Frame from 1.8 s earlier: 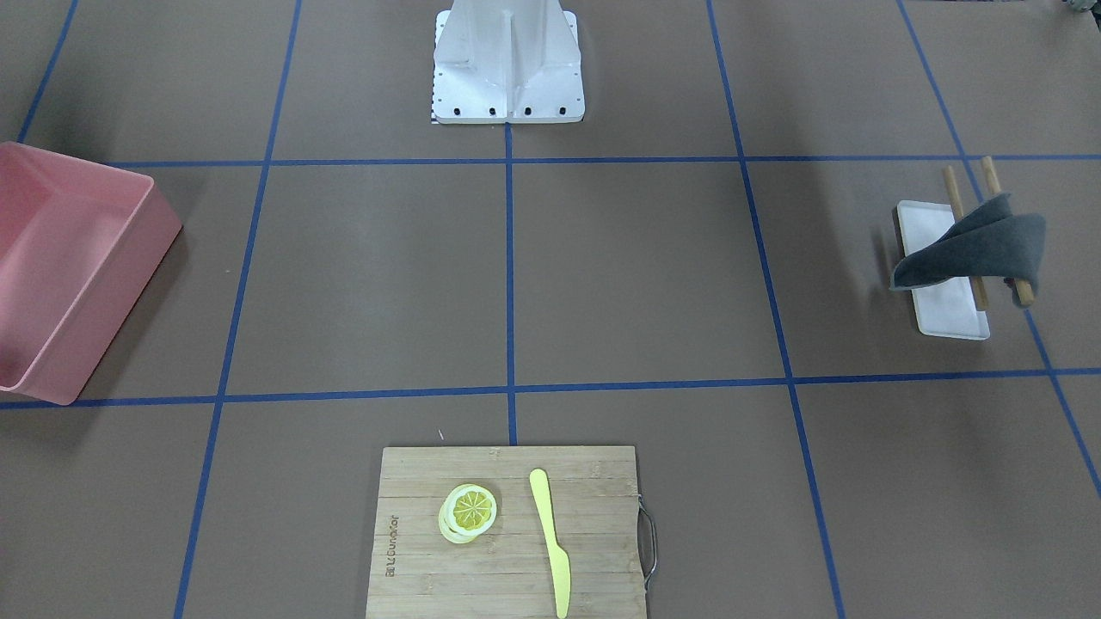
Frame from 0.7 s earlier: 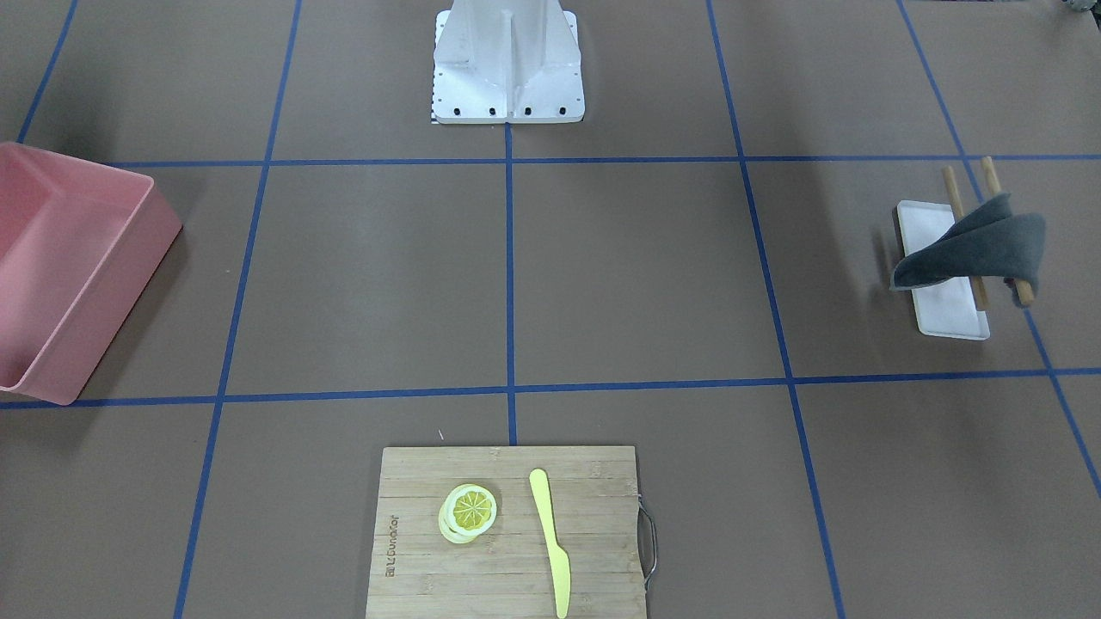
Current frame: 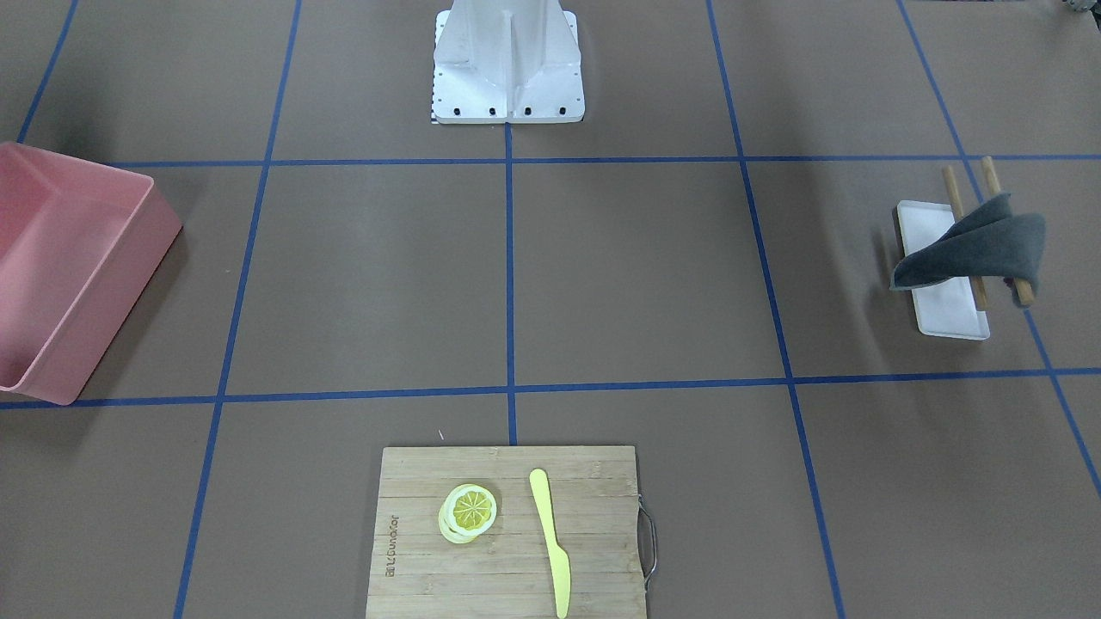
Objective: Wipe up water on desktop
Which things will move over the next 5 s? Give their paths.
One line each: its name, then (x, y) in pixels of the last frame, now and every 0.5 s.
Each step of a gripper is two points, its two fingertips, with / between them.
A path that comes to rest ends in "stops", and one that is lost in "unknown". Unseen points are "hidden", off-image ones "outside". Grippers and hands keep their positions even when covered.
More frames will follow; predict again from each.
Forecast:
robot's left gripper: outside outside outside outside/(1054, 250) (1060, 255)/(1010, 242) (1038, 254)/(1011, 248) (1033, 254)/(1011, 249) (1027, 253)/(1016, 251) (1022, 252)/(1021, 252) (1028, 253)/(1014, 249) (1054, 257)/(1014, 248)

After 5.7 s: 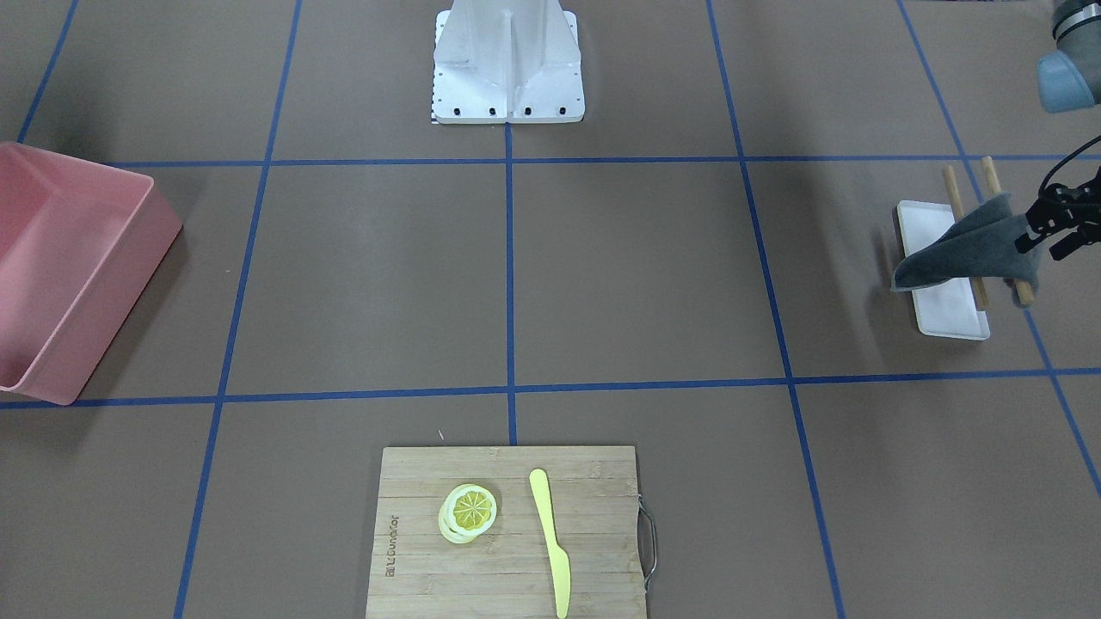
dark grey cloth: (975, 248) (975, 248) (974, 248) (974, 248) (974, 249) (974, 247) (974, 243) (978, 250) (973, 257) (949, 257) (913, 252)
robot's left gripper: (1050, 258)/(1018, 250) (1047, 258)/(1015, 251) (1040, 258)/(1008, 251) (1034, 258)/(1006, 252) (1019, 256)/(1016, 255) (1012, 250)/(1009, 250) (1005, 242)/(1002, 241) (1016, 245)/(1013, 244) (1015, 245)/(1013, 244) (1000, 250)/(998, 250) (962, 238)/(960, 238)
robot's right gripper: outside outside outside outside outside outside outside outside outside outside (68, 234)/outside

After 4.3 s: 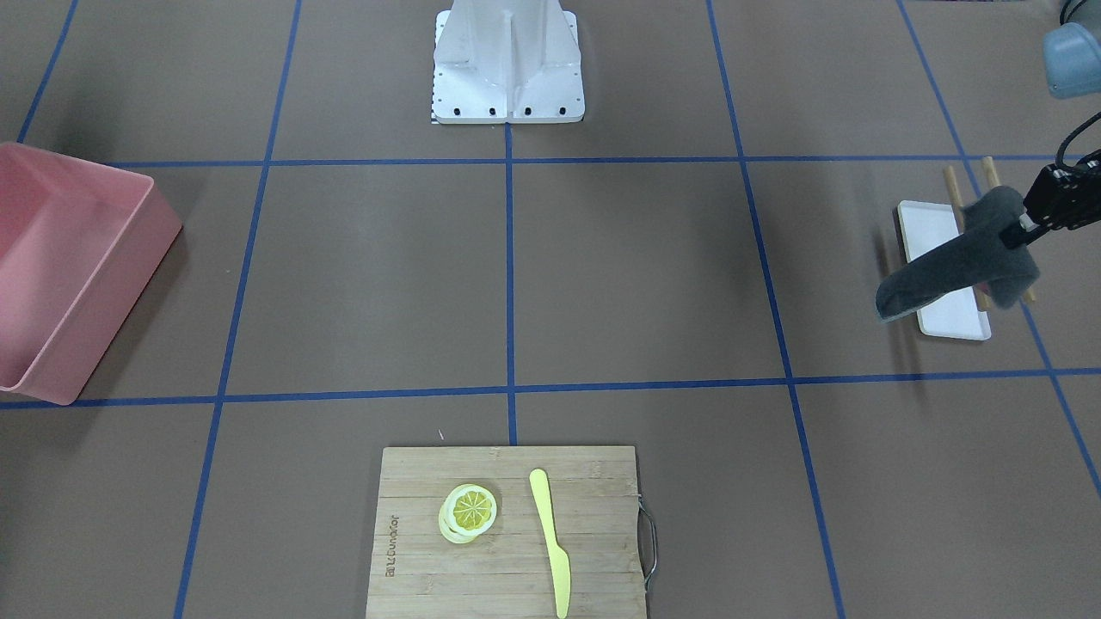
dark grey cloth: (967, 260) (930, 255) (880, 250) (796, 246) (706, 237) (613, 226) (566, 207) (549, 182) (542, 177) (549, 203) (542, 197)
robot's left gripper: (1010, 247)/(1008, 246) (983, 248)/(981, 247) (946, 231)/(944, 230) (860, 221)/(858, 221) (709, 225)/(707, 225) (635, 206)/(632, 206) (587, 179)/(585, 178) (567, 147)/(564, 146) (565, 151)/(561, 150) (574, 182)/(570, 181) (559, 163)/(556, 162)
robot's right gripper: outside outside (168, 240)/(89, 280) (340, 238)/(267, 275) (438, 213)/(369, 251) (488, 191)/(423, 229) (489, 195)/(431, 230) (492, 195)/(436, 226) (496, 192)/(440, 222) stops

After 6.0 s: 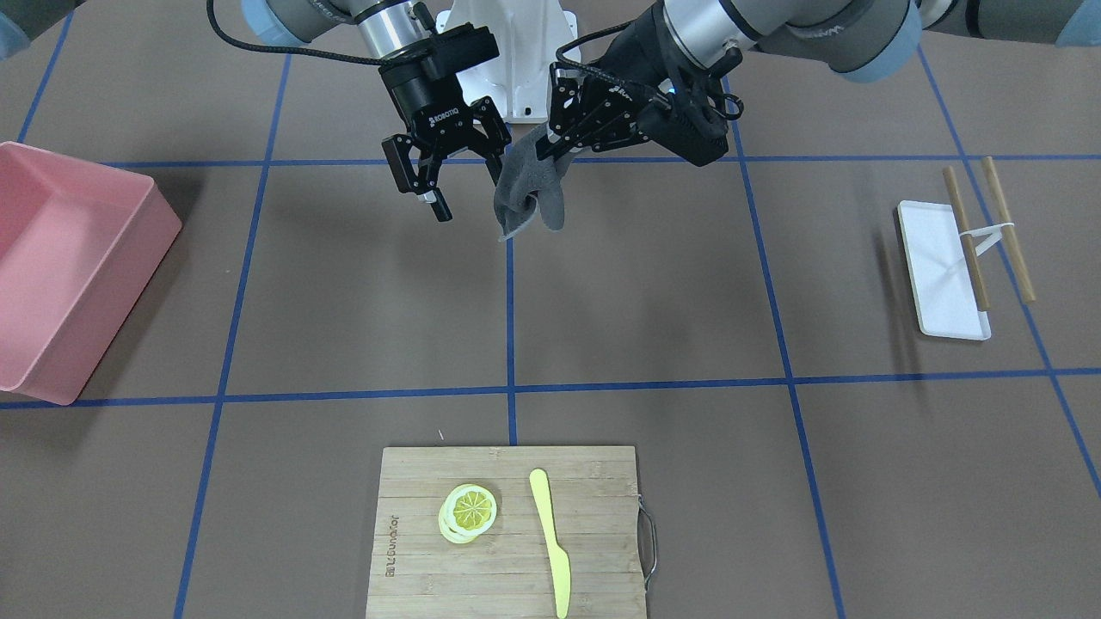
dark grey cloth: (528, 184) (513, 182) (499, 180) (499, 174) (500, 171) (500, 168) (505, 182) (512, 206) (496, 225) (471, 235) (457, 246)
robot's left gripper: (541, 154)/(537, 152) (526, 147)/(523, 145) (526, 155)/(522, 154) (524, 146)/(520, 144) (524, 140)/(521, 139) (526, 139)/(523, 137) (533, 142)/(529, 140) (597, 179)/(554, 156) (730, 216)/(670, 185) (889, 295)/(815, 254) outside/(1020, 317)
robot's right gripper: (503, 189)/(450, 218) (505, 188)/(451, 218) (504, 192)/(453, 219) (501, 197)/(455, 221) (498, 201)/(453, 225) (479, 220)/(473, 223) (477, 220)/(475, 221) (475, 221)/(473, 222) (466, 228)/(464, 228) (448, 242)/(446, 243) (432, 255)/(430, 255)

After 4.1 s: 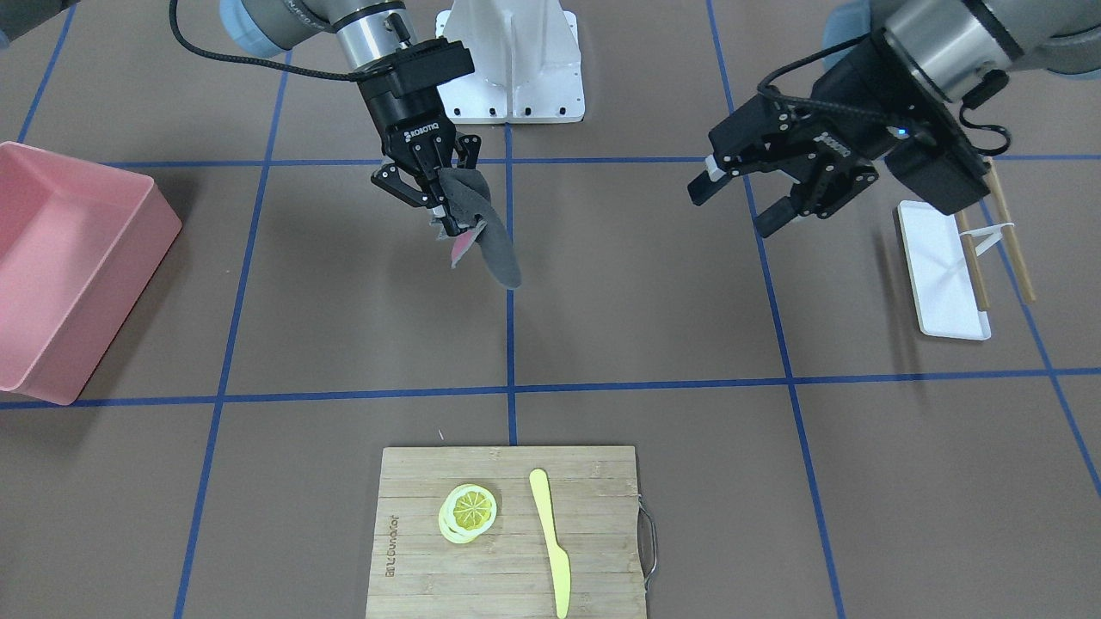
dark grey cloth: (482, 227) (468, 238) (453, 249) (425, 265) (379, 289) (333, 312) (352, 324) (379, 334) (405, 345) (464, 340) (482, 336)
robot's left gripper: (763, 232)/(702, 200) (931, 315)/(851, 275) outside/(1058, 319) outside outside outside stops
robot's right gripper: (461, 232)/(459, 233) (447, 243)/(445, 244) (428, 258)/(425, 258) (386, 270)/(384, 271) (347, 273)/(345, 274) (277, 287)/(274, 287) (184, 336)/(181, 336) (233, 343)/(230, 343) (409, 319)/(407, 319) (540, 291)/(538, 291) (501, 307)/(499, 306)

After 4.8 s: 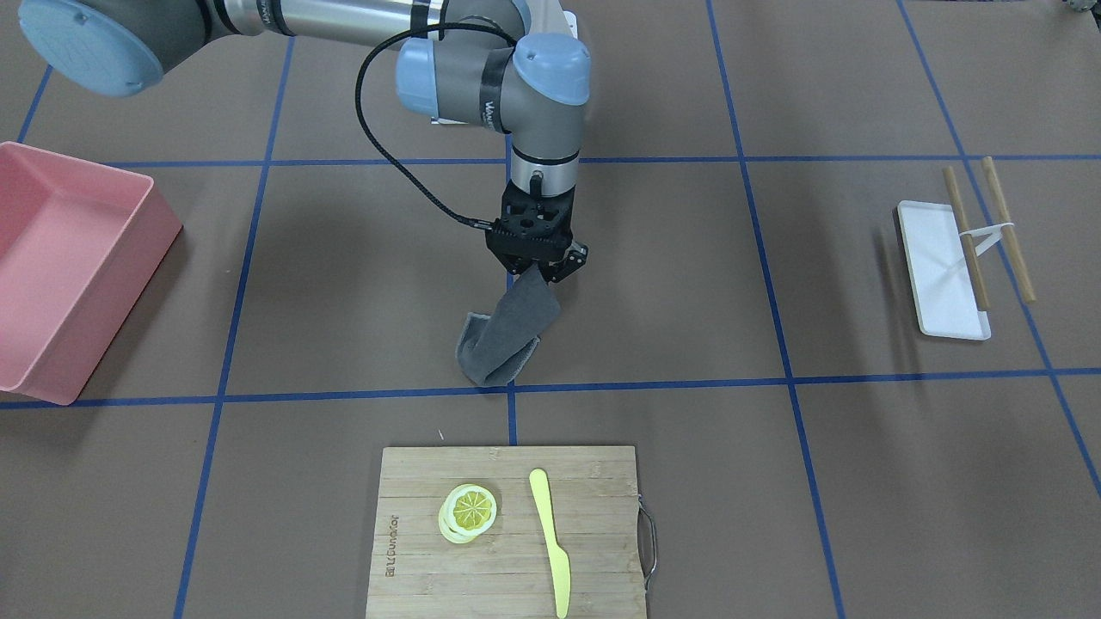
dark grey cloth: (507, 334) (437, 340) (366, 346) (296, 352) (364, 334) (451, 313) (423, 295) (369, 286) (366, 284) (363, 282) (401, 280)
robot's right gripper: (538, 296)/(536, 296) (384, 316)/(381, 316) (220, 319)/(217, 319) (244, 315)/(242, 314) (427, 292)/(425, 292) (514, 256)/(511, 256) (402, 262)/(400, 262) (264, 248)/(261, 248) (180, 256)/(178, 255) (317, 252)/(315, 251) (468, 236)/(466, 236)

